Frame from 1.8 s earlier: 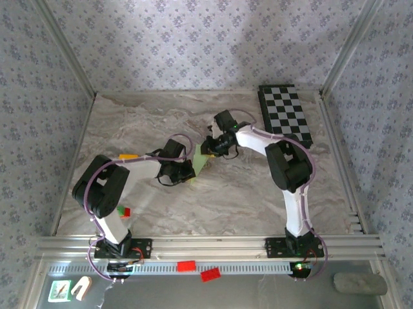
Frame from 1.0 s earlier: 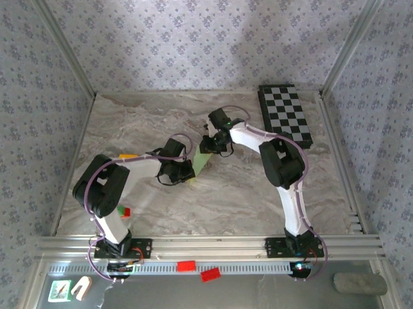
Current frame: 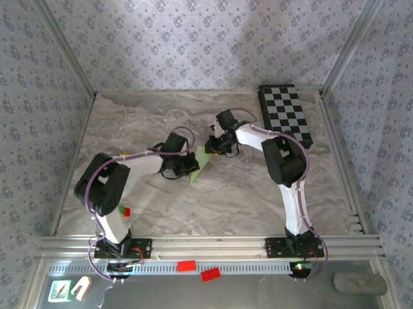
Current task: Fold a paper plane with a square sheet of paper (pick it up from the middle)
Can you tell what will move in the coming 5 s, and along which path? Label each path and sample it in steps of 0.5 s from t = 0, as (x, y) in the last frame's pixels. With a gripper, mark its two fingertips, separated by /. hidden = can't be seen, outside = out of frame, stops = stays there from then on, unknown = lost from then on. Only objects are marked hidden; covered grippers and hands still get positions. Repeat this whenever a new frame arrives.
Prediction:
robot's left gripper: (198, 169)/(198, 169) (197, 172)/(197, 172) (197, 173)/(198, 173) (197, 173)/(198, 173) (197, 173)/(198, 173) (197, 173)/(197, 173) (197, 174)/(197, 174) (197, 174)/(197, 174) (196, 179)/(197, 179) (187, 191)/(188, 190) (167, 160)/(175, 156)
robot's right gripper: (207, 153)/(210, 153) (207, 152)/(210, 152) (202, 157)/(203, 158) (200, 163)/(200, 163) (203, 164)/(203, 164) (215, 150)/(216, 150) (224, 140)/(224, 140) (204, 161)/(205, 161) (204, 160)/(205, 160) (205, 158)/(206, 158) (205, 151)/(212, 152)

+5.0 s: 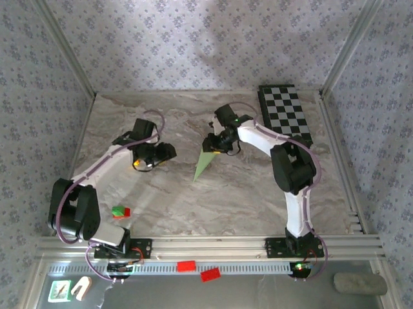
green paper plane: (205, 158) (205, 158) (205, 159) (205, 161) (199, 159) (189, 157) (186, 156) (193, 158) stops
robot's left gripper: (166, 160)/(175, 156) (145, 153)/(164, 145) (144, 154)/(164, 147) (144, 155)/(163, 147) (139, 156)/(158, 146) (142, 152)/(157, 140) (171, 161)/(181, 153) (186, 162)/(194, 157) (186, 159)/(193, 154) (189, 165)/(197, 162) (190, 166)/(195, 164)
robot's right gripper: (205, 151)/(212, 152) (198, 154)/(210, 158) (202, 157)/(211, 160) (209, 160)/(213, 162) (207, 154)/(207, 154) (187, 152)/(187, 152) (194, 156)/(194, 156) (199, 159)/(199, 159) stops

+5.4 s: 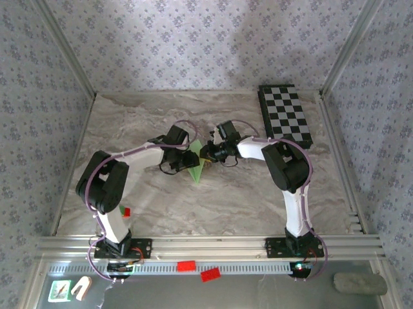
green paper plane: (196, 158) (195, 158) (194, 158) (194, 158) (194, 158) (193, 158) (193, 158) (192, 157) (190, 142) (191, 135) (193, 130)
robot's left gripper: (189, 167)/(197, 165) (191, 172)/(202, 169) (188, 171)/(195, 169) (188, 166)/(197, 165) (188, 164)/(195, 163) (187, 163)/(193, 163) (188, 163)/(191, 163) (189, 164)/(191, 164) (187, 154)/(188, 154) (188, 135)/(188, 135) (192, 135)/(193, 135)
robot's right gripper: (200, 157)/(202, 158) (200, 157)/(201, 157) (200, 157)/(201, 158) (200, 157)/(201, 157) (200, 157)/(201, 157) (200, 156)/(201, 157) (200, 157)/(201, 157) (200, 157)/(201, 157) (212, 146)/(221, 150) (229, 140)/(243, 144) (230, 141)/(244, 144)

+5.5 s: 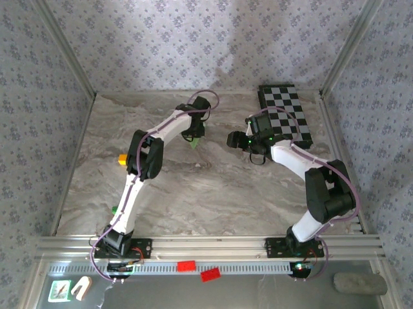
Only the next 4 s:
robot's left gripper: (190, 136)/(194, 135) (190, 136)/(196, 136) (190, 135)/(198, 134) (187, 122)/(199, 121) (152, 114)/(176, 112) (114, 145)/(137, 140) (113, 156)/(135, 152) (117, 153)/(139, 151) (116, 148)/(138, 146)
robot's right gripper: (230, 141)/(244, 144) (230, 141)/(244, 144) (230, 141)/(244, 145) (232, 141)/(246, 145) (251, 119)/(274, 122) (281, 142)/(305, 148) (276, 148)/(299, 149) (275, 149)/(298, 150) (276, 146)/(298, 147)

